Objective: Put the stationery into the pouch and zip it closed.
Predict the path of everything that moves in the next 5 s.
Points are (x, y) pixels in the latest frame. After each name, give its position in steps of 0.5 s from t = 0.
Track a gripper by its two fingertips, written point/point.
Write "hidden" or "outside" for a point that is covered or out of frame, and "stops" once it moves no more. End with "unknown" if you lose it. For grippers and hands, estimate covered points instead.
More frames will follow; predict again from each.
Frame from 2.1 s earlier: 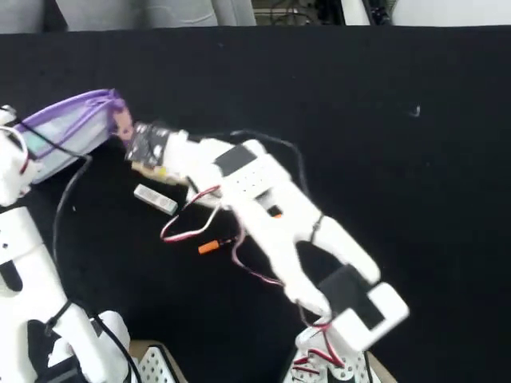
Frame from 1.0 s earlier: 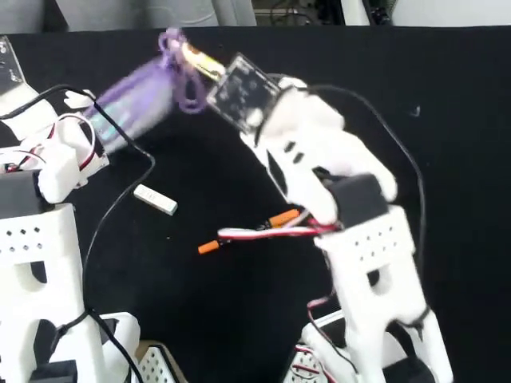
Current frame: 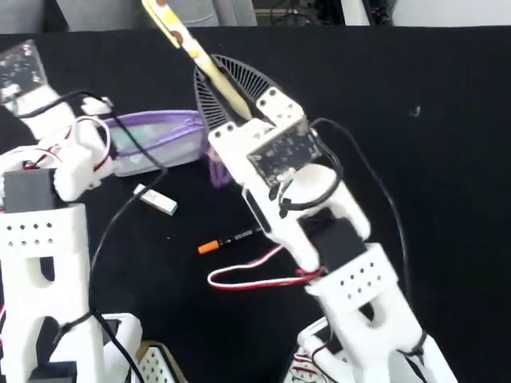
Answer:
purple-trimmed mesh pouch: (157, 141) (176, 143) (176, 143) (178, 144) (178, 144) (175, 142) (169, 141) (163, 140) (146, 136) stops
yellow patterned pen: (196, 54) (212, 56) (202, 69) (155, 82) (150, 93) (143, 107) (141, 109) (171, 81) (192, 76) (198, 86) (192, 94)
left gripper: (116, 156)/(112, 145) (132, 158)/(129, 146) (132, 158)/(129, 146) (133, 160)/(130, 148) (133, 160)/(130, 148) (130, 158)/(126, 146) (124, 158)/(120, 146) (120, 157)/(116, 145) (108, 154)/(103, 143) stops
right gripper: (197, 66)/(208, 55) (210, 77)/(226, 68) (197, 85)/(217, 77) (157, 99)/(171, 89) (154, 113)/(167, 102) (148, 123)/(160, 112) (144, 123)/(156, 112) (172, 94)/(185, 82) (190, 88)/(204, 73) (196, 94)/(206, 82) (186, 99)/(195, 87)

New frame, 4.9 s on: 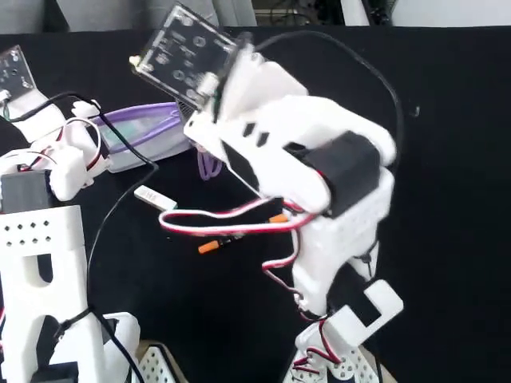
purple-trimmed mesh pouch: (145, 136) (145, 136) (145, 136) (145, 136) (141, 133) (132, 125) (135, 126) (149, 133) (135, 133) (114, 130) (116, 132)
yellow patterned pen: (192, 89) (192, 111) (192, 132) (172, 137) (155, 128) (146, 114) (145, 102) (211, 140) (255, 166) stops
left gripper: (107, 154)/(102, 143) (107, 154)/(102, 143) (107, 154)/(102, 143) (107, 154)/(102, 143) (106, 154)/(101, 143) (104, 155)/(98, 145) (106, 161)/(101, 150) (115, 163)/(110, 152) (97, 157)/(92, 146) (79, 157)/(73, 147) (81, 158)/(75, 148)
right gripper: (186, 95)/(196, 83) (187, 116)/(195, 105) (188, 137)/(194, 126) (183, 147)/(188, 137) (175, 141)/(179, 131) (163, 122)/(166, 112) (156, 114)/(170, 95) (169, 103)/(196, 78) (223, 94)/(256, 80) (280, 103)/(315, 104) (269, 124)/(299, 134)

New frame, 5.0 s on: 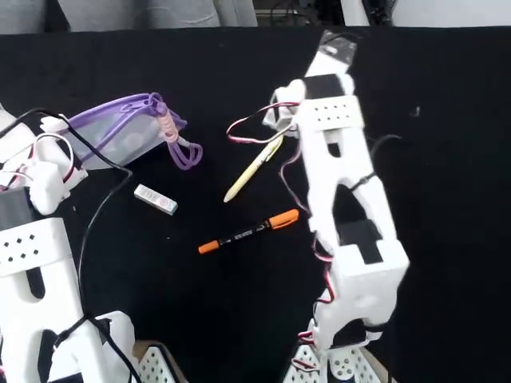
purple-trimmed mesh pouch: (116, 132) (116, 132) (116, 132) (116, 132) (116, 132) (116, 132) (117, 132) (121, 132) (165, 148) (169, 154) (171, 156)
yellow patterned pen: (255, 166) (255, 166) (252, 164) (252, 164) (252, 164) (253, 164) (260, 160) (277, 124) (289, 77) (249, 69) (235, 64)
left gripper: (81, 158)/(75, 148) (81, 159)/(76, 148) (81, 159)/(76, 148) (81, 159)/(76, 148) (81, 159)/(76, 148) (81, 159)/(76, 148) (82, 159)/(76, 148) (85, 158)/(80, 148) (128, 168)/(125, 157) (132, 172)/(129, 161) (133, 173)/(131, 162)
right gripper: (269, 124)/(299, 134) (257, 139)/(283, 152) (254, 143)/(276, 154) (255, 142)/(273, 152) (256, 141)/(270, 149) (260, 139)/(271, 146) (268, 128)/(279, 134) (284, 88)/(296, 93) (291, 39)/(305, 43) (245, 23)/(260, 24) (224, 13)/(246, 10)

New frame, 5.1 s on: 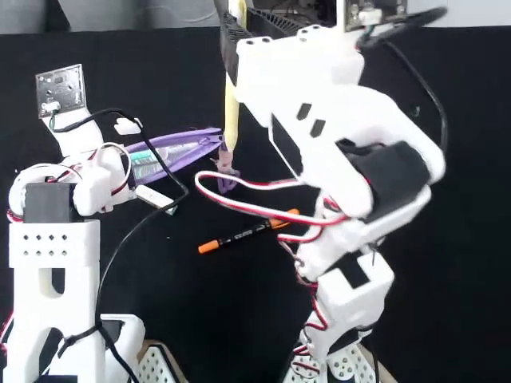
purple-trimmed mesh pouch: (171, 156) (171, 156) (172, 157) (172, 158) (172, 158) (172, 158) (173, 159) (173, 158) (173, 158) (168, 159) (143, 159)
yellow patterned pen: (234, 64) (246, 87) (236, 100) (229, 101) (231, 98) (232, 94) (212, 110) (195, 122) (179, 134) (162, 162) (137, 163)
left gripper: (133, 173)/(131, 162) (133, 173)/(131, 162) (134, 173)/(131, 162) (134, 173)/(132, 162) (134, 173)/(132, 162) (134, 173)/(132, 162) (134, 173)/(132, 162) (134, 173)/(132, 162) (134, 173)/(132, 162) (129, 173)/(126, 162) (104, 174)/(99, 163)
right gripper: (222, 12)/(245, 7) (236, 36)/(259, 28) (223, 48)/(246, 40) (216, 50)/(239, 43) (221, 48)/(243, 41) (225, 46)/(247, 40) (209, 83)/(231, 72) (190, 106)/(209, 94) (169, 114)/(190, 98) (165, 124)/(210, 90) (194, 131)/(240, 95)

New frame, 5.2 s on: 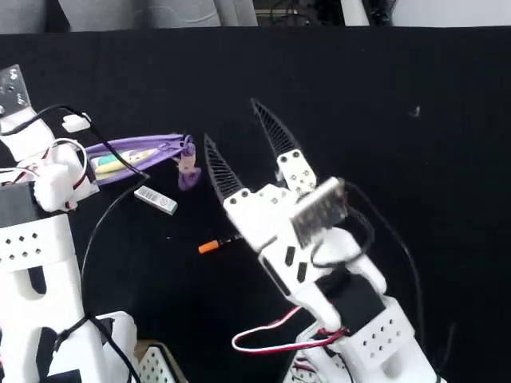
purple-trimmed mesh pouch: (133, 159) (121, 153) (115, 151) (110, 149) (110, 149) (110, 149) (110, 149) (109, 148) (108, 147) (108, 147) (119, 147)
yellow patterned pen: (126, 163) (114, 157) (107, 156) (103, 156) (103, 156) (103, 156) (103, 156) (102, 154) (101, 153) (101, 153) (111, 154)
orange and black marker: (248, 231) (248, 231) (248, 231) (248, 231) (249, 230) (249, 225) (252, 222) (254, 221) (254, 220) hidden hidden
left gripper: (93, 175)/(89, 164) (81, 169)/(77, 158) (77, 168)/(72, 156) (75, 167)/(70, 156) (75, 167)/(70, 156) (75, 167)/(70, 156) (75, 167)/(70, 156) (74, 166)/(69, 155) (73, 165)/(68, 154) (73, 165)/(68, 154) (83, 164)/(78, 153)
right gripper: (205, 133)/(252, 97) (194, 198)/(220, 172) (202, 231)/(216, 202) (214, 256)/(220, 221) (218, 251)/(221, 219) (218, 240)/(220, 216) (218, 234)/(219, 217) (218, 232)/(218, 220) (218, 231)/(217, 221) (218, 231)/(217, 221) (218, 197)/(221, 186)

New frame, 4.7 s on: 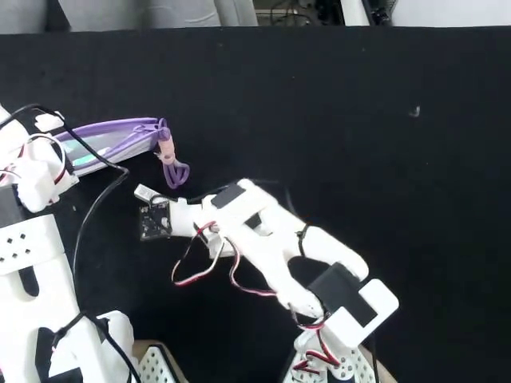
purple-trimmed mesh pouch: (108, 147) (126, 147) (144, 146) (158, 146) (158, 147) (160, 146) (160, 146) (158, 147) (120, 141) (67, 145) (34, 152)
yellow patterned pen: (101, 153) (118, 154) (136, 154) (150, 155) (150, 156) (152, 155) (152, 155) (150, 156) (112, 146) (59, 151) (28, 158)
orange and black marker: hidden hidden hidden (238, 93) (216, 105) (192, 116) (168, 131) (149, 151) (113, 147) (60, 152) (29, 159)
left gripper: (73, 165)/(68, 154) (89, 164)/(85, 153) (106, 162)/(102, 151) (119, 162)/(115, 151) (119, 163)/(115, 152) (120, 163)/(116, 152) (120, 163)/(116, 152) (118, 163)/(114, 152) (82, 164)/(78, 153) (35, 175)/(29, 164) (8, 185)/(2, 175)
right gripper: (218, 231)/(217, 221) (218, 175)/(224, 163) (217, 118)/(230, 106) (211, 74)/(229, 61) (207, 87)/(228, 76) (191, 98)/(213, 88) (167, 109)/(192, 93) (149, 122)/(182, 96) (186, 101)/(226, 74) (212, 89)/(256, 65) (176, 136)/(208, 117)

